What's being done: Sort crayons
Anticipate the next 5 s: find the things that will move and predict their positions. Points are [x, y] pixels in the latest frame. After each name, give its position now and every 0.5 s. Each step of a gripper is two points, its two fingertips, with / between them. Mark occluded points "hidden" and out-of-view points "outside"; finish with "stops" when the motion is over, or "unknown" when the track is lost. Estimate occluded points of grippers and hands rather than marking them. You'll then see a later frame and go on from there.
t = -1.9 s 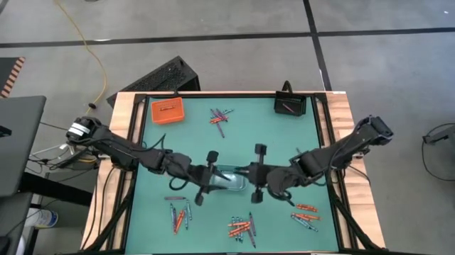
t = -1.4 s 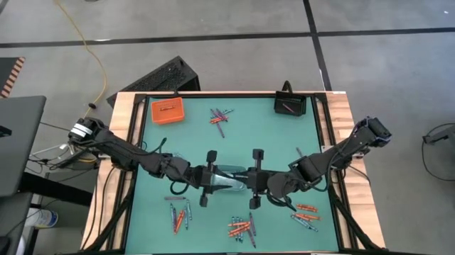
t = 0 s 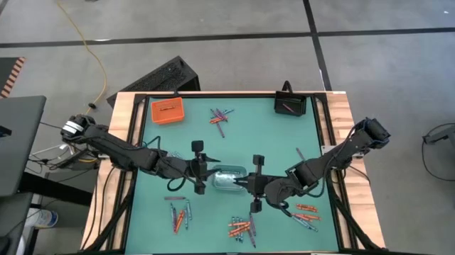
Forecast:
blue crayon: [233, 181] [222, 189] [225, 183] stops
robot's left gripper: [220, 161]/[221, 167] [200, 157]/[200, 164] [184, 164]/[184, 170] [174, 165]/[174, 171] [172, 165]/[171, 173] [176, 164]/[174, 172] [176, 165]/[174, 173] [173, 168]/[172, 173] [174, 170]/[174, 171] [182, 170]/[182, 171] [210, 163]/[210, 163]
robot's right gripper: [234, 181]/[234, 181] [222, 189]/[222, 189] [218, 180]/[218, 180] [225, 175]/[225, 175] [226, 180]/[225, 175] [228, 186]/[228, 177] [236, 195]/[235, 186] [237, 198]/[237, 190] [238, 199]/[237, 190] [240, 198]/[240, 190] [251, 200]/[251, 191]

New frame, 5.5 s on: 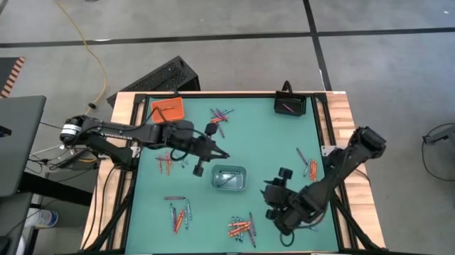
purple crayon: [228, 157] [232, 159] [227, 144] [223, 128] [227, 124] [233, 126] [233, 128] [234, 127] hidden hidden hidden
robot's left gripper: [228, 156]/[228, 157] [233, 158]/[233, 158] [227, 141]/[226, 142] [224, 128]/[224, 129] [228, 124]/[228, 125] [235, 126]/[235, 127] [237, 129]/[237, 130] [237, 124]/[236, 128] [215, 132]/[213, 145] [212, 162]/[207, 174] [210, 164]/[206, 176]
robot's right gripper: [261, 190]/[264, 181] [256, 171]/[261, 163] [252, 150]/[255, 142] [234, 131]/[235, 123] [232, 126]/[232, 117] [230, 132]/[230, 122] [230, 133]/[229, 129] [231, 129]/[231, 128] [259, 97]/[259, 97] [277, 96]/[278, 96] [284, 100]/[284, 100]

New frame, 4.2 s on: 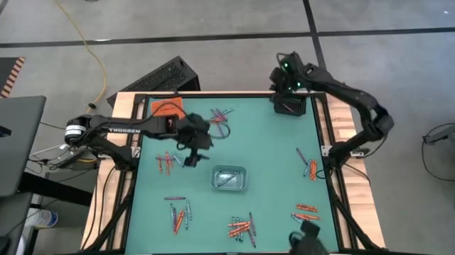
robot's left gripper: [213, 148]/[209, 160] [211, 165]/[206, 177] [207, 167]/[203, 179] [203, 154]/[200, 167] [207, 154]/[204, 167] [209, 155]/[205, 169] stops
robot's right gripper: [270, 89]/[270, 88] [283, 98]/[283, 98] [284, 105]/[286, 103] [286, 99]/[291, 93] [293, 133]/[299, 127] [296, 148]/[303, 143] [295, 155]/[299, 151] [294, 153]/[295, 153] [274, 143]/[274, 143] [274, 114]/[274, 114] [285, 93]/[285, 93]

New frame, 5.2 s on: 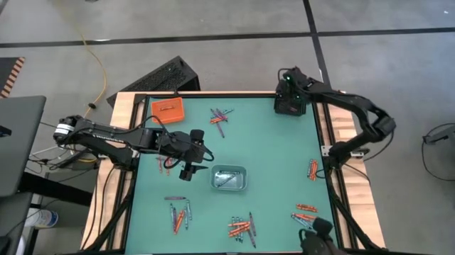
robot's left gripper: [212, 154]/[208, 167] [210, 154]/[207, 167] [209, 147]/[206, 160] [212, 132]/[209, 145] [218, 132]/[213, 142] [219, 124]/[214, 130] [220, 125]/[216, 130] [217, 128]/[216, 130] [214, 136]/[214, 136] [218, 133]/[218, 133] [224, 135]/[224, 135]
robot's right gripper: [284, 91]/[284, 91] [284, 98]/[286, 96] [279, 89]/[284, 85] [252, 132]/[253, 125] [256, 170]/[256, 162] [264, 188]/[263, 180] [269, 196]/[269, 187] [269, 195]/[269, 187] [270, 191]/[271, 182] [269, 168]/[271, 161] [264, 146]/[268, 139]

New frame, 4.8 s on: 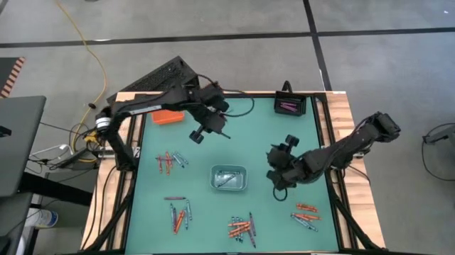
purple crayon: [224, 135] [232, 137] [239, 138] [239, 143] [242, 147] [244, 149] [244, 147] [243, 145] hidden hidden hidden
robot's left gripper: [220, 132]/[220, 132] [232, 137]/[232, 137] [243, 139]/[243, 139] [239, 144]/[239, 144] [243, 148]/[243, 148] [246, 151]/[246, 151] [244, 151]/[244, 151] [244, 143]/[244, 143] [212, 145]/[209, 151] [207, 174]/[203, 180] [203, 174]/[200, 181]
robot's right gripper: [267, 152]/[271, 145] [259, 144]/[262, 135] [251, 143]/[253, 133] [250, 153]/[250, 143] [245, 156]/[245, 146] [241, 156]/[241, 149] [241, 154]/[241, 150] [241, 148]/[241, 147] [266, 105]/[266, 105] [284, 93]/[284, 93] [286, 99]/[286, 99]

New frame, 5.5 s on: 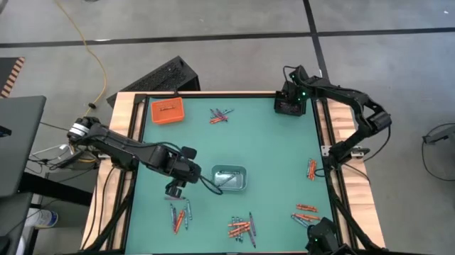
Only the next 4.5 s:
robot's left gripper: [191, 172]/[188, 179] [167, 159]/[166, 165] [165, 154]/[166, 161] [163, 156]/[164, 162] [163, 159]/[163, 162] [163, 161]/[163, 163] [163, 161]/[164, 162] [166, 159]/[166, 159] [175, 146]/[175, 146] [180, 143]/[180, 144]
robot's right gripper: [287, 102]/[288, 100] [286, 102]/[288, 100] [284, 101]/[286, 97] [280, 97]/[284, 90] [275, 100]/[279, 93] [273, 102]/[277, 95] [273, 102]/[277, 95] [272, 104]/[275, 97] [269, 107]/[272, 100] [261, 122]/[262, 114]

